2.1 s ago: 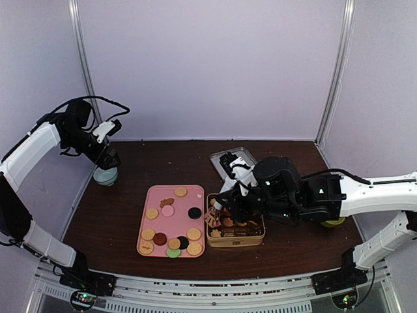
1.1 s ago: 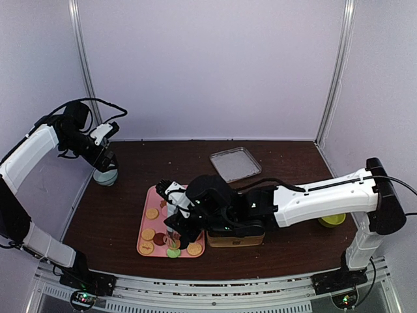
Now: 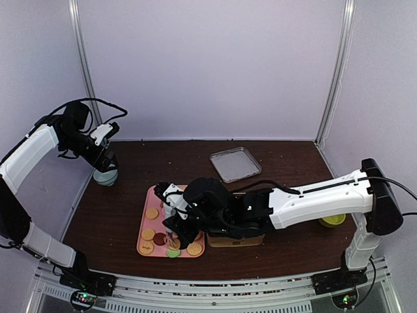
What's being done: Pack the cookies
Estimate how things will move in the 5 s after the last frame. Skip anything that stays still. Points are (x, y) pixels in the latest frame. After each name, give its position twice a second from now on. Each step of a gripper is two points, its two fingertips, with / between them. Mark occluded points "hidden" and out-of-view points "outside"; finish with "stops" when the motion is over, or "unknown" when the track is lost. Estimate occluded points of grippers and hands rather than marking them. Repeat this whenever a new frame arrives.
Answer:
metal tongs with white handle: (171, 223) (177, 222) (180, 219) (182, 218) (194, 204) (232, 197) (241, 199) (241, 203) (240, 204) (213, 211) (169, 226)
round orange-tan cookie: (174, 243) (174, 243) (173, 246) (171, 247) (182, 234) (219, 224) (228, 225) (229, 228) (229, 232) hidden hidden
robot's right gripper: (164, 225)/(171, 215) (171, 223)/(178, 215) (176, 220)/(182, 214) (177, 216)/(182, 211) (189, 204)/(194, 199) (236, 192)/(241, 187) (238, 196)/(243, 191) (241, 201)/(246, 196) (237, 205)/(244, 197) (212, 200)/(219, 192) (159, 227)/(165, 216)

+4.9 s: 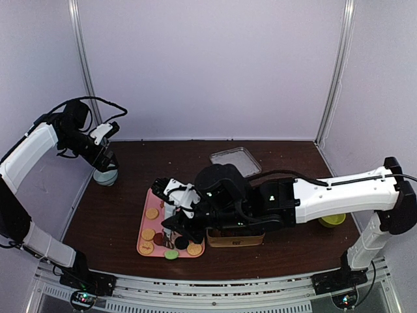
metal tongs with white handle: (169, 224) (164, 238) (164, 240) (192, 222) (220, 205) (244, 191) (248, 197) (252, 204) (253, 206) (252, 208) (241, 202)
round green cookie: (171, 254) (172, 253) hidden hidden hidden (232, 217) (237, 222) (242, 227) (243, 230) stops
round black cookie: (182, 243) hidden hidden hidden hidden (182, 232) stops
robot's right gripper: (163, 224)/(169, 213) (157, 243)/(162, 230) (155, 247)/(159, 235) (155, 234)/(158, 225) (184, 202)/(189, 195) (244, 191)/(249, 186) (250, 200)/(255, 195) (252, 202)/(258, 196) (249, 202)/(256, 196) (251, 198)/(256, 194) (248, 208)/(253, 204)

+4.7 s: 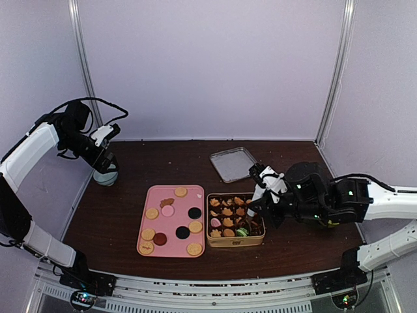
metal tongs with white handle: (252, 209) (232, 195) (211, 182) (182, 188) (162, 191) (157, 188) (162, 187) (172, 188) (176, 187) stops
round pink cookie: (167, 211) (167, 211) (167, 211) (167, 211) (167, 211) (167, 211) (173, 208) (179, 208) stops
robot's left gripper: (103, 157)/(118, 169) (103, 157)/(118, 169) (101, 157)/(116, 169) (99, 160)/(115, 173) (100, 162)/(115, 174) (100, 163)/(115, 176) (100, 168)/(115, 180) (100, 169)/(115, 182) (102, 169)/(115, 183) (104, 167)/(117, 180) (104, 167)/(118, 180)
robot's right gripper: (249, 206)/(254, 201) (248, 197)/(253, 192) (206, 179)/(212, 174) (151, 188)/(159, 180) (155, 193)/(164, 183) (148, 178)/(158, 169) (156, 186)/(165, 180) (164, 185)/(172, 179) (168, 183)/(176, 178) (171, 182)/(182, 175) (169, 181)/(180, 175)

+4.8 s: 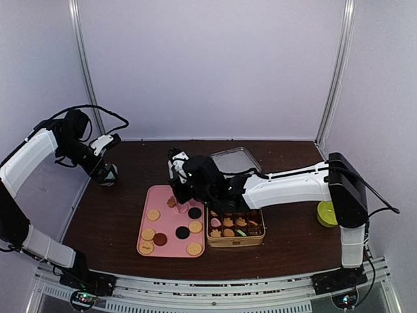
metal tongs with white handle: (177, 187) (175, 188) (172, 188) (168, 186) (162, 193) (161, 195) (160, 197) (162, 198) (164, 198) (165, 174) (167, 179)
round pink cookie: (182, 207) (176, 211) (172, 214) (170, 216) (169, 217) (169, 217) (170, 216) (172, 215) stops
robot's right gripper: (170, 182)/(180, 176) (168, 181)/(178, 175) (167, 183)/(173, 179) (163, 174)/(169, 171) (156, 186)/(164, 181) (154, 187)/(164, 180) (153, 192)/(163, 184) (156, 199)/(166, 191) (160, 193)/(165, 189) (163, 167)/(169, 165) (164, 174)/(172, 170)

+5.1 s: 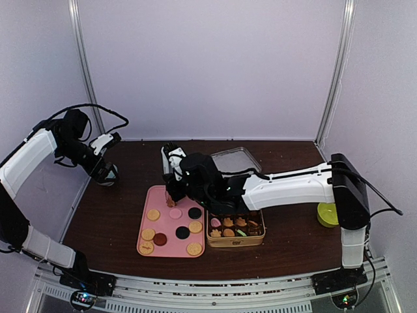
metal tongs with white handle: (168, 181) (169, 186) (167, 192) (156, 190) (144, 187) (144, 186) (145, 186) (145, 185) (147, 185) (150, 184) (150, 183)
robot's left gripper: (106, 166)/(118, 179) (106, 166)/(119, 179) (106, 166)/(119, 179) (107, 167)/(119, 179) (121, 178)/(134, 186) (131, 181)/(143, 186) (132, 186)/(144, 189) (138, 185)/(144, 186) (141, 184)/(143, 185) (147, 174)/(147, 174) (141, 170)/(148, 172)
robot's right gripper: (165, 176)/(173, 172) (165, 181)/(175, 176) (164, 186)/(176, 180) (169, 197)/(178, 192) (174, 193)/(183, 188) (185, 196)/(195, 190) (188, 200)/(198, 194) (188, 199)/(199, 192) (188, 199)/(199, 193) (187, 198)/(198, 191) (187, 188)/(200, 181)

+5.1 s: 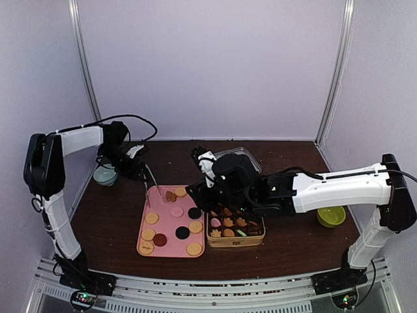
metal tongs with white handle: (150, 183) (150, 183) (149, 176) (158, 162) (162, 157) (163, 165) (164, 172) (170, 178) (181, 184) (185, 191) (182, 194)
robot's left gripper: (139, 179)/(149, 180) (144, 191)/(150, 192) (148, 185)/(149, 186) (155, 163)/(155, 163) (163, 161)/(163, 162) (164, 172)/(163, 172) (165, 179)/(164, 179) (163, 182)/(162, 183) (150, 163)/(154, 180) (114, 141)/(129, 154) (115, 147)/(130, 160)
robot's right gripper: (187, 189)/(201, 181) (189, 191)/(203, 183) (189, 192)/(203, 184) (184, 187)/(200, 180) (175, 165)/(186, 162) (188, 151)/(191, 150) (177, 161)/(178, 160) (175, 161)/(175, 161) (185, 170)/(189, 169) (184, 184)/(190, 180) (180, 187)/(188, 182)

